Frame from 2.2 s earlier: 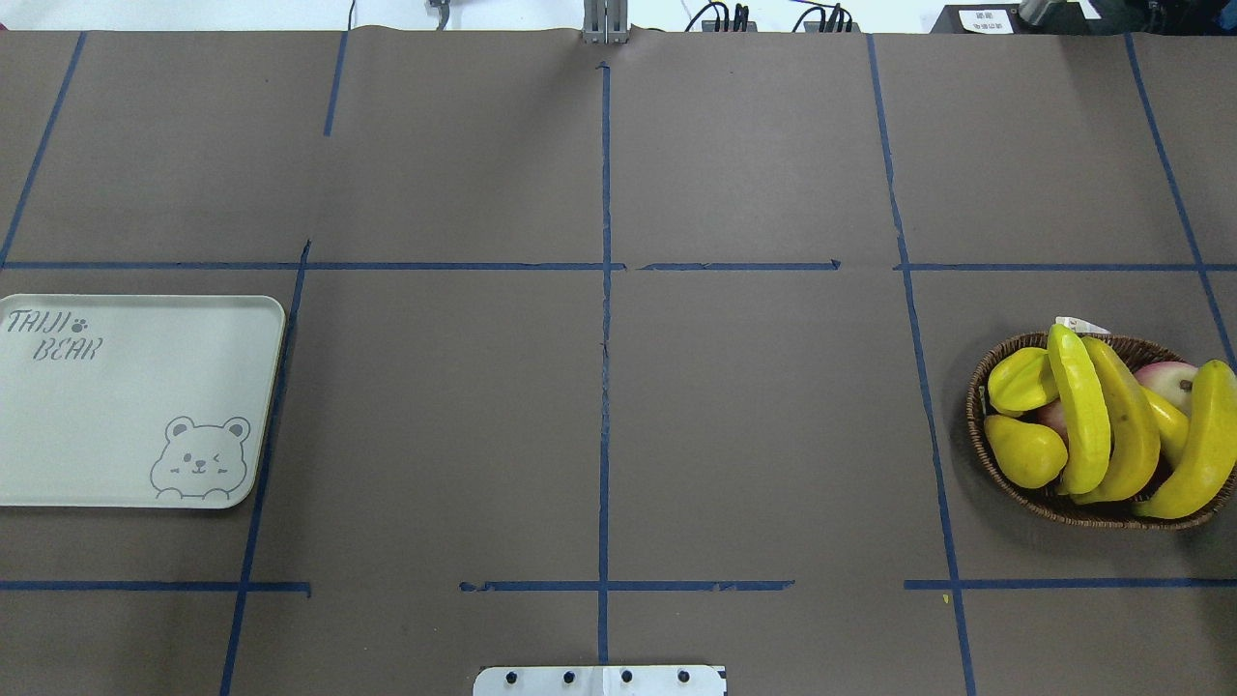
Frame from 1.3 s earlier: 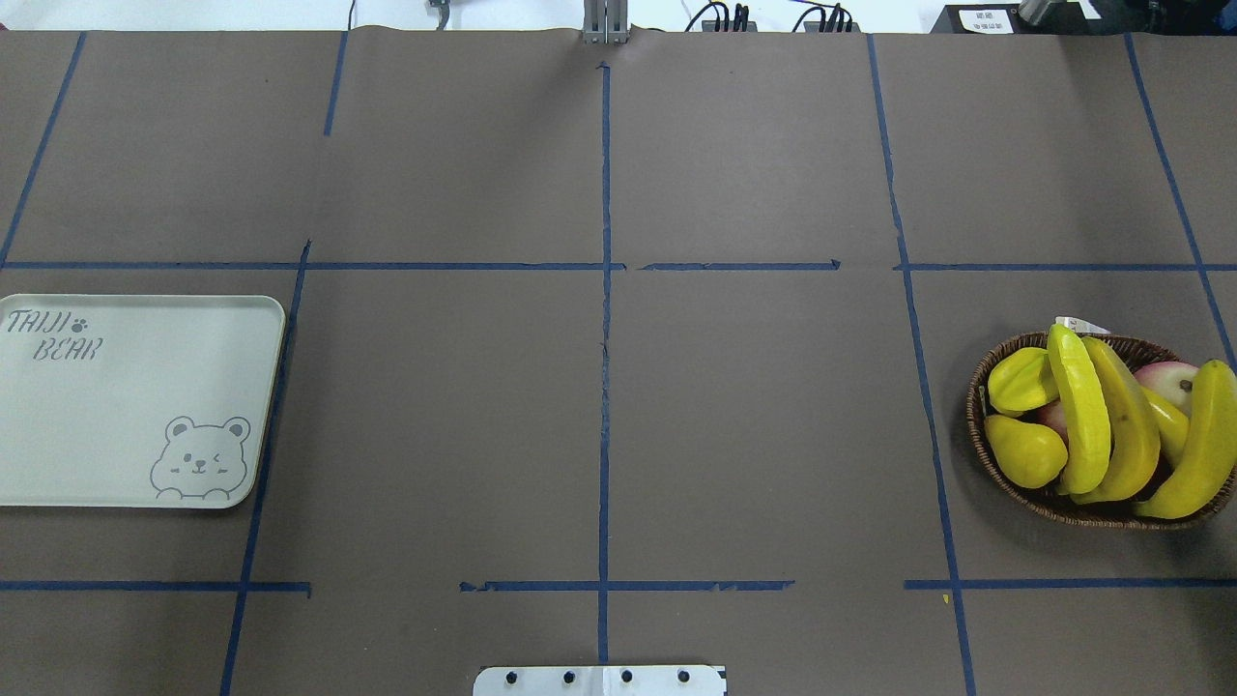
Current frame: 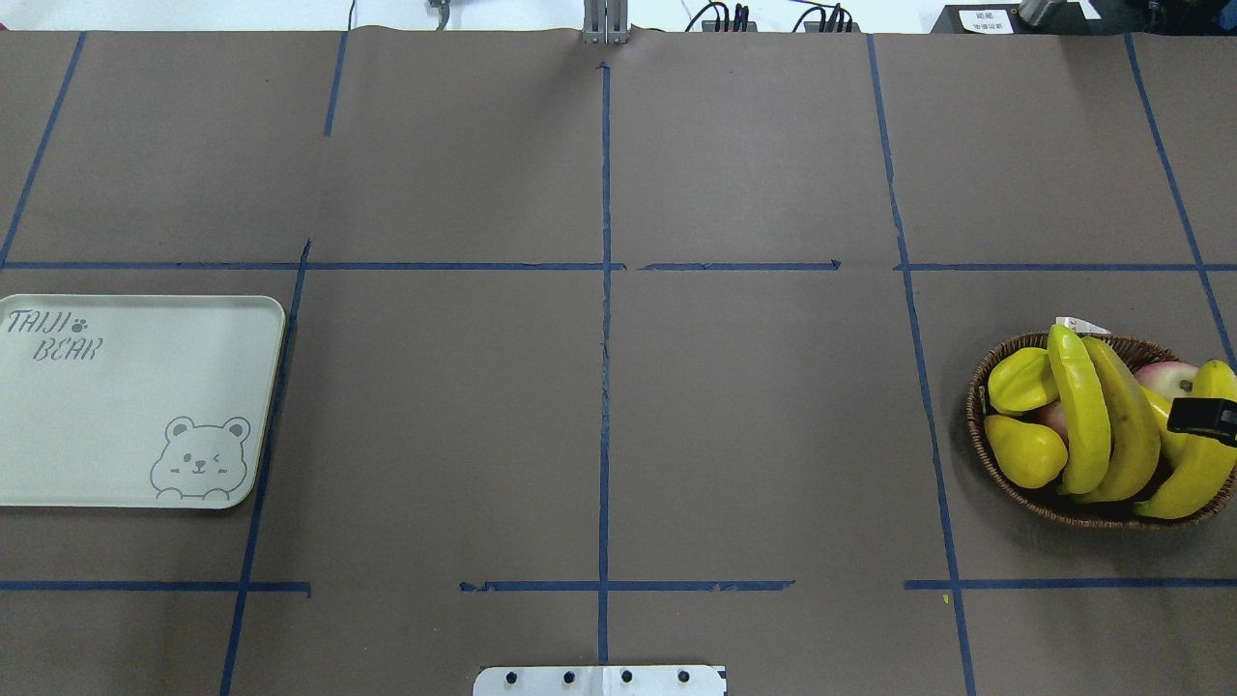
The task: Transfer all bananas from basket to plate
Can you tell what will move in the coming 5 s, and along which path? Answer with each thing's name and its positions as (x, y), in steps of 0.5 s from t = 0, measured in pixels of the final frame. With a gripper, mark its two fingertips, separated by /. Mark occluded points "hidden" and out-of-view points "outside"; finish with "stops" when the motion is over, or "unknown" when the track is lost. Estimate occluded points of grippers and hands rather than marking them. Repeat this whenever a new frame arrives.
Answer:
large yellow banana: (1202, 445) (1202, 445) (1202, 445) (1202, 445) (1200, 438) (1195, 430) (1184, 419) (1138, 376) (958, 342) (840, 321) (738, 313)
robot's left gripper: outside outside outside outside outside outside outside outside outside outside (144, 229)/(203, 213)
robot's right gripper: (1177, 419)/outside (1158, 445)/outside (1151, 463)/outside (1148, 472)/(1229, 496) (1165, 476)/(1203, 488) (1162, 473)/(1200, 484) (1157, 468)/(1196, 475) (1095, 415)/(1129, 421) (929, 378)/(958, 382) (815, 358)/(843, 361) (716, 353)/(744, 357)

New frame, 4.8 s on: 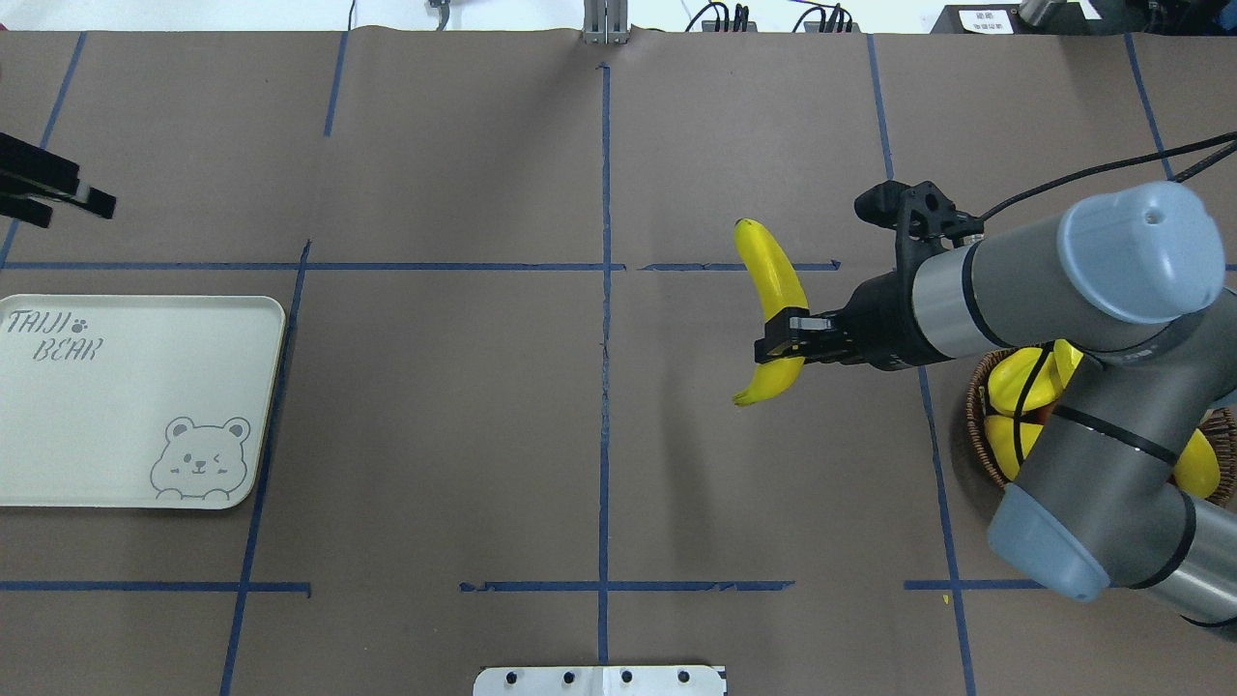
large yellow banana: (779, 313) (692, 314) (614, 315) (589, 320) (580, 327) (578, 327) (576, 320) (570, 319) (540, 317) (413, 311) (269, 303)
robot's left gripper: (43, 219)/(103, 212) (275, 245)/(336, 221) (434, 264)/(503, 231) (521, 291)/(591, 257) (551, 294)/(614, 265) (568, 299)/(611, 280) (573, 299)/(608, 284) (574, 297)/(599, 286) (550, 294)/(574, 283) (444, 258)/(466, 246) (292, 254)/(314, 244)
robot's right gripper: (759, 352)/(787, 356) (660, 354)/(690, 358) (583, 360)/(614, 366) (562, 363)/(592, 370) (551, 368)/(582, 374) (549, 365)/(580, 372) (546, 365)/(577, 372) (535, 362)/(592, 375) (533, 355)/(610, 374) (598, 348)/(675, 368) (713, 332)/(796, 347)

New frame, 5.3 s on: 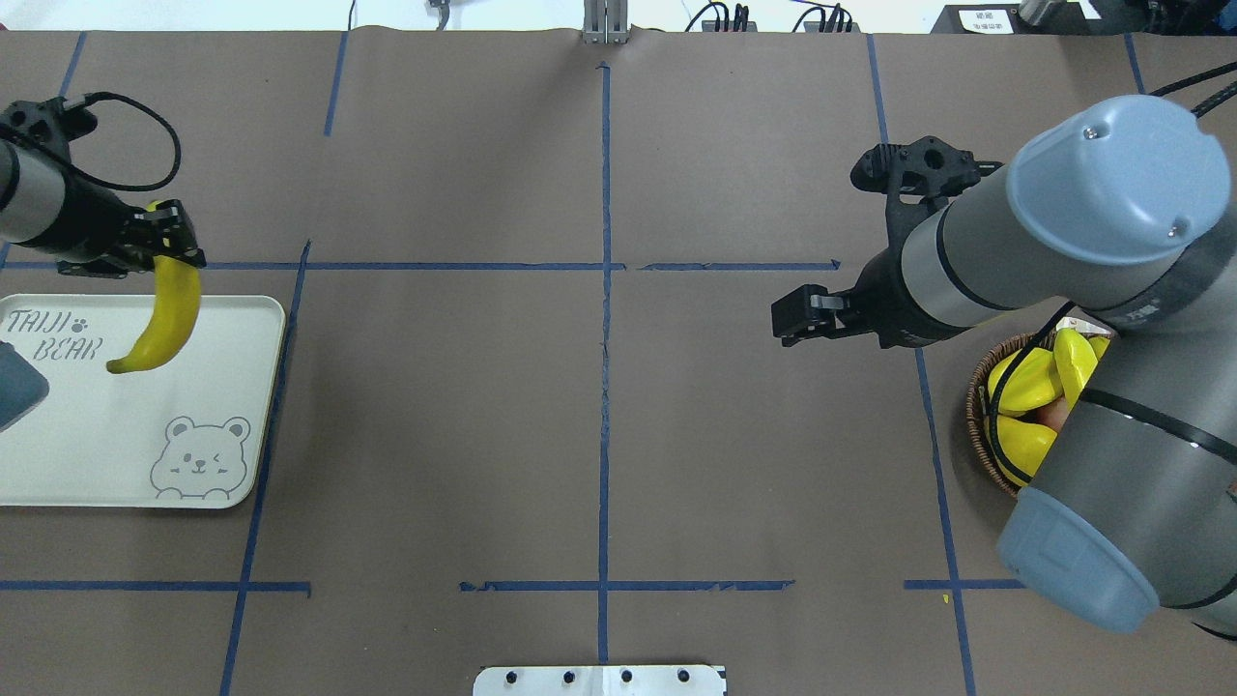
large yellow banana: (170, 298) (86, 346) (4, 392) (10, 374) (13, 359) stops
robot's left gripper: (170, 273)/(194, 264) (24, 331)/(51, 324) outside/(13, 356) (17, 340)/(40, 328) outside/(22, 313) outside/(5, 280) outside/(10, 242) stops
robot's right gripper: (798, 335)/(887, 335) (948, 319)/(1035, 301) (1029, 306)/(1111, 283) (1035, 302)/(1117, 280) (1035, 301)/(1118, 279) (1055, 314)/(1137, 291) (1100, 343)/(1183, 323) (1067, 382)/(1152, 374) (1050, 426)/(1125, 424) (1060, 445)/(1126, 444) (1061, 447)/(1119, 445)

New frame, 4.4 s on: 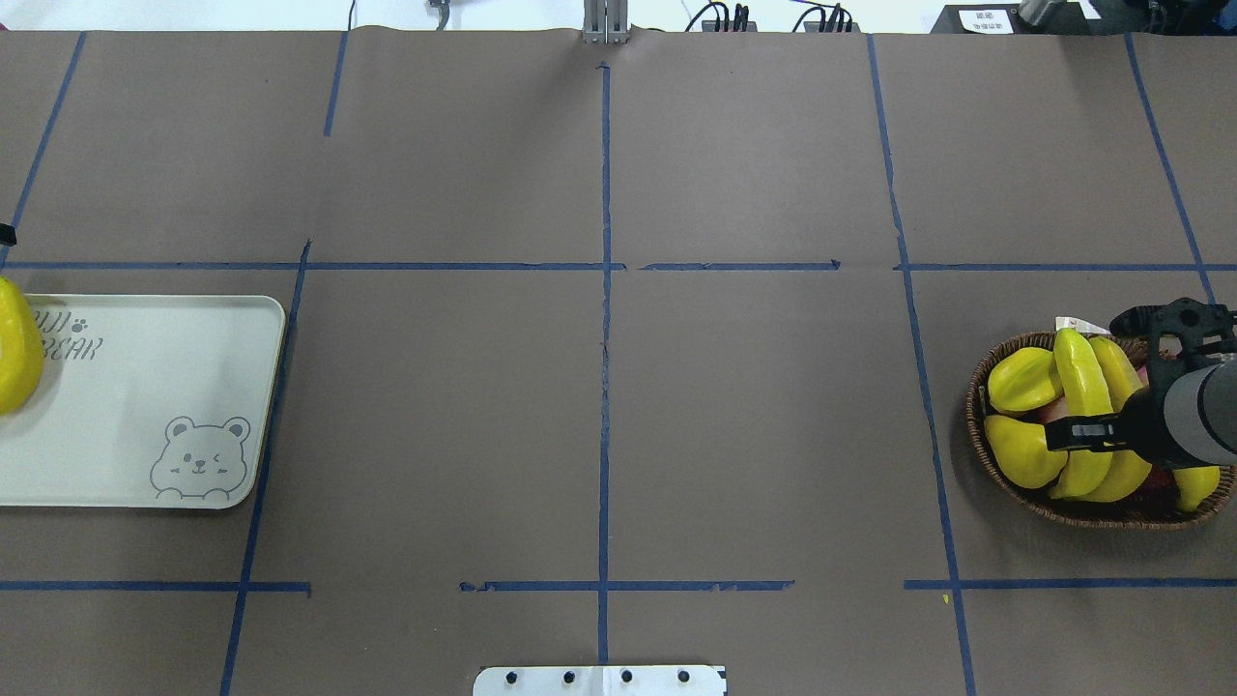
bright greenish-yellow banana: (1084, 414) (1084, 414) (1080, 412) (1075, 408) (1068, 396) (1032, 383) (965, 358) (888, 345) (769, 354) (683, 362) (636, 368)
robot's left gripper: outside/(11, 240) outside/(11, 241) outside/(11, 241) outside/(11, 242) outside/(12, 242) outside/(19, 240) outside/(62, 228) (141, 219)/(195, 189) (342, 255)/(395, 215) (472, 286)/(530, 246) (566, 328)/(630, 293)
robot's right gripper: (1057, 443)/(1124, 441) (1063, 447)/(1121, 445) (1056, 445)/(1109, 443) (1061, 442)/(1098, 441) (1057, 429)/(1091, 428) (1024, 416)/(1057, 416) (952, 386)/(983, 388) (878, 371)/(902, 378) (751, 381)/(774, 389) (657, 388)/(682, 396) (617, 400)/(643, 407)

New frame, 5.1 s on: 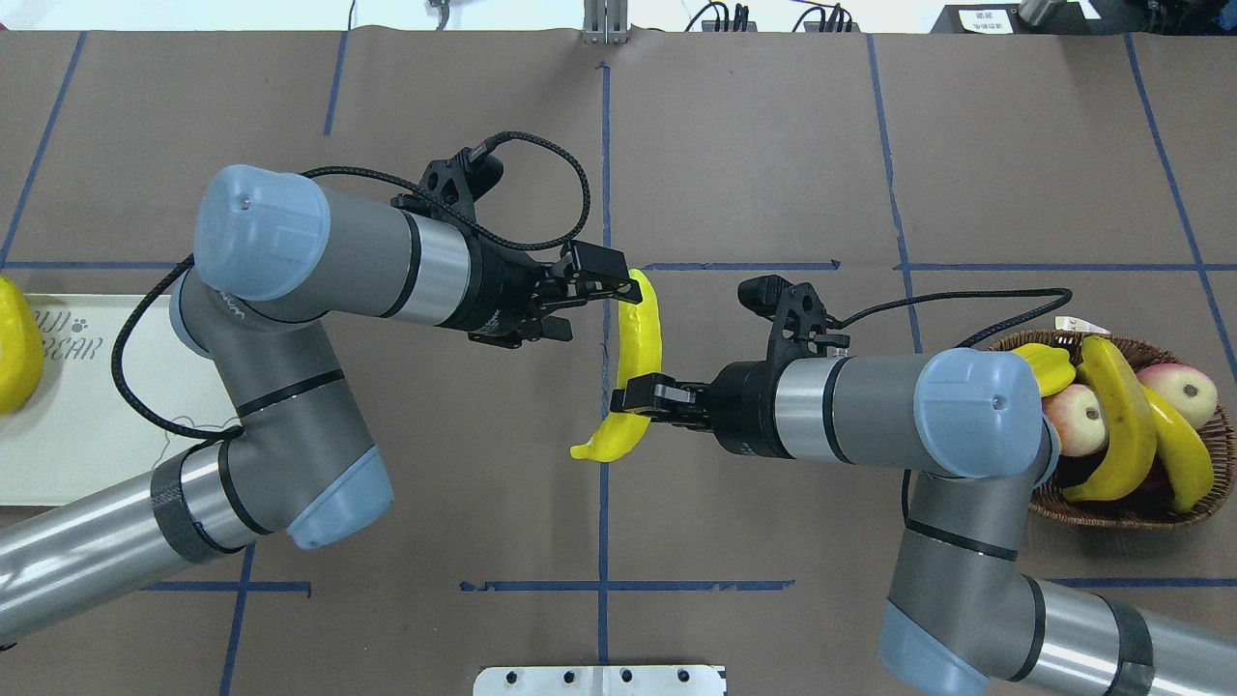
bright greenish-yellow banana: (632, 369) (619, 375) (611, 377) (608, 373) (583, 359) (505, 326) (371, 302) (211, 324) (95, 340) (71, 344) (56, 349)
robot's left gripper: (571, 330)/(636, 295) (592, 343)/(653, 312) (613, 349)/(653, 329) (623, 347)/(648, 335) (598, 336)/(622, 324) (515, 293)/(538, 280) (381, 272)/(408, 260) (207, 299)/(239, 288) (96, 299)/(128, 288) (72, 302)/(99, 286) (46, 312)/(69, 294)
robot's right gripper: (615, 401)/(641, 408) (600, 405)/(626, 412) (592, 406)/(619, 413) (591, 405)/(618, 412) (590, 396)/(641, 410) (627, 390)/(703, 413) (722, 355)/(804, 374) (820, 331)/(907, 331) (905, 307)/(992, 299) (918, 300)/(1005, 291) (918, 299)/(1005, 290)

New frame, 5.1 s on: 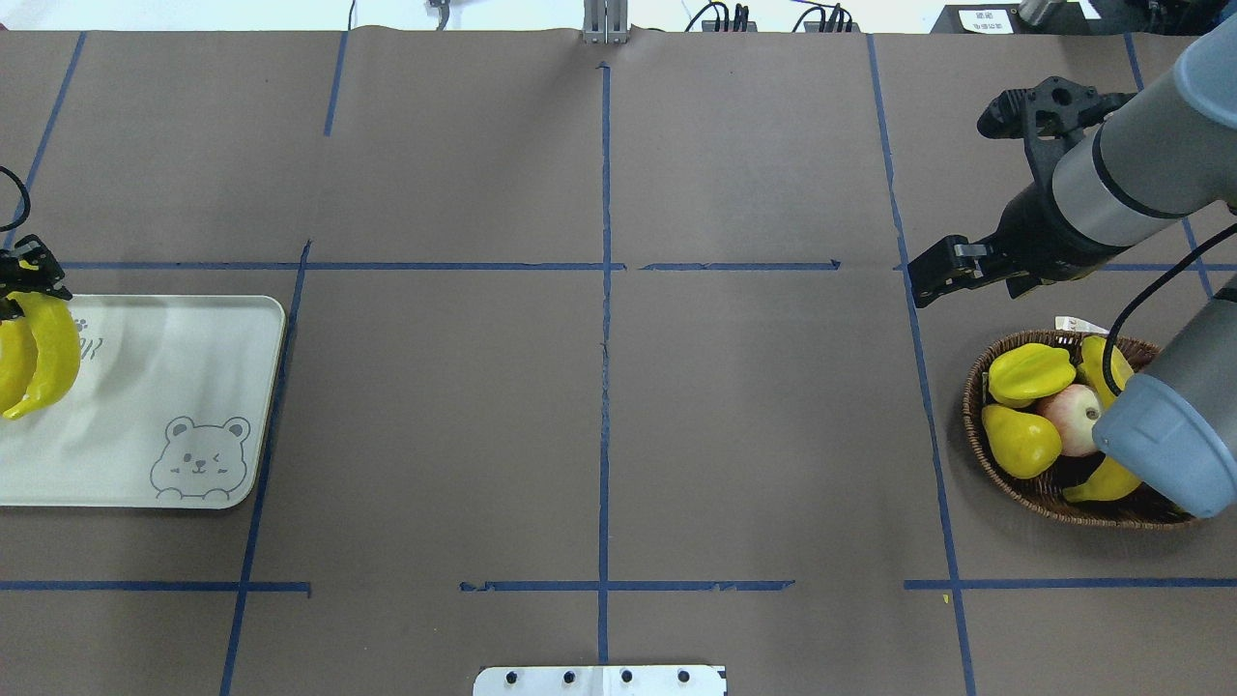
robot's left gripper: (43, 312)/(66, 295) (35, 318)/(58, 299) (4, 314)/(58, 267) (25, 273)/(80, 218) (126, 318)/(187, 271) (147, 328)/(208, 282) (155, 329)/(216, 284) stops
robot's right gripper: (918, 299)/(1005, 290) (920, 301)/(1007, 292) (923, 303)/(1010, 294) (965, 328)/(1051, 316) (1074, 390)/(1158, 374) (1116, 402)/(1197, 403) (1109, 426)/(1189, 436) (1095, 449)/(1176, 463) (1081, 453)/(1155, 466) (1072, 447)/(1105, 453) (1082, 443)/(1114, 449)

